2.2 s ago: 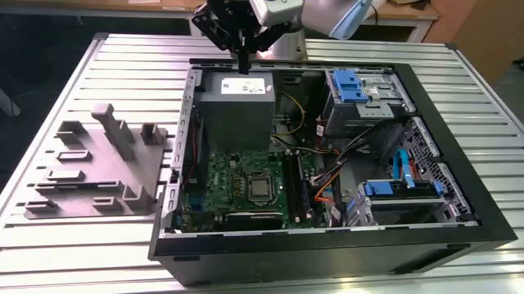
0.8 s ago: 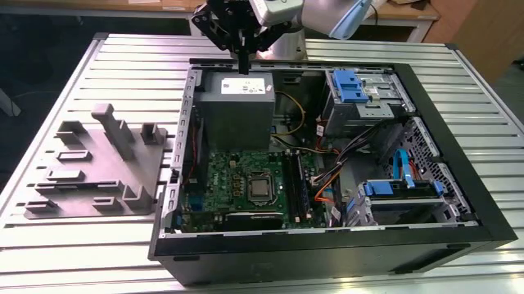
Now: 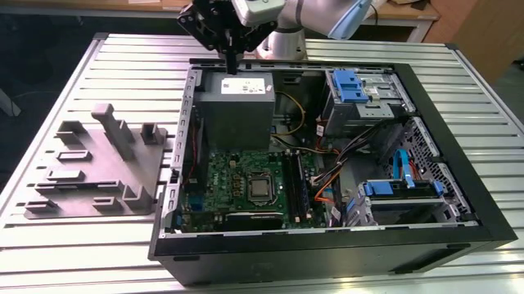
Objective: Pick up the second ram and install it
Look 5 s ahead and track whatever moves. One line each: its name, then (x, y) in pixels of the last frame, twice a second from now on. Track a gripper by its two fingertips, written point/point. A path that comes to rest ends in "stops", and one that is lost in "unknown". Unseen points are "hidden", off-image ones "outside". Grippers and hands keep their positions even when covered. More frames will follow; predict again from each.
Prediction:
gripper: (234, 75)/(234, 75) (224, 76)/(224, 76) (213, 76)/(213, 76) (202, 77)/(202, 77) (191, 77)/(190, 77) (181, 77)/(181, 77) (173, 78)/(172, 78) (164, 78)/(164, 78) (158, 79)/(158, 79) (150, 80)/(150, 80) (142, 81)/(141, 81)

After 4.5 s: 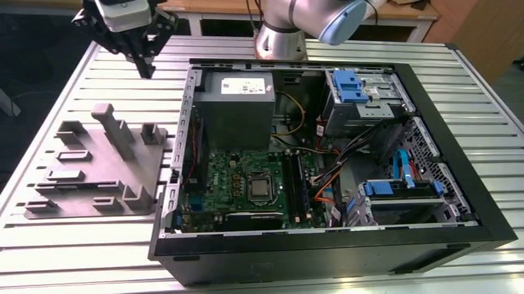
gripper: (150, 80)/(150, 80) (142, 81)/(141, 81) (137, 85)/(136, 85) (132, 90)/(132, 90) (129, 95)/(128, 95) (125, 100)/(125, 100) (119, 105)/(119, 105) (113, 109)/(112, 109) (106, 112)/(106, 112) (99, 115)/(99, 115) (91, 117)/(91, 117)

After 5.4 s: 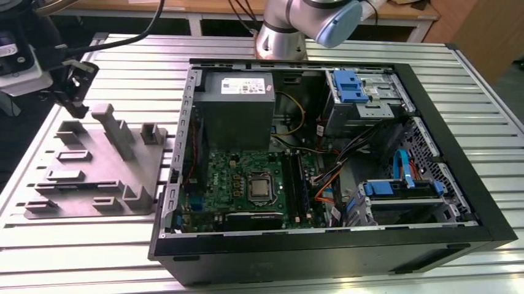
gripper: (85, 120)/(85, 120) (78, 123)/(78, 123) (74, 128)/(74, 128) (70, 133)/(70, 133) (68, 139)/(68, 139) (66, 145)/(66, 145) (64, 151)/(64, 151) (63, 156)/(63, 156) stops

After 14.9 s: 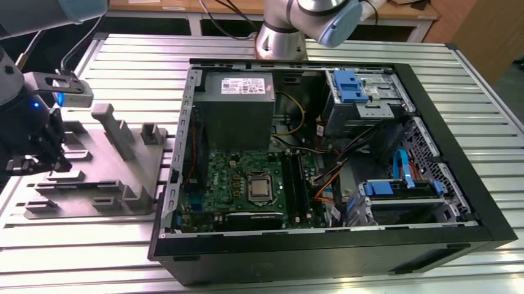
gripper: (68, 173)/(68, 174) (69, 175)/(69, 175) (70, 176)/(69, 176) (68, 178)/(68, 178) (67, 181)/(67, 181) (68, 184)/(68, 184) (69, 184)/(69, 185) (69, 184)/(69, 185) (71, 181)/(67, 189) stops

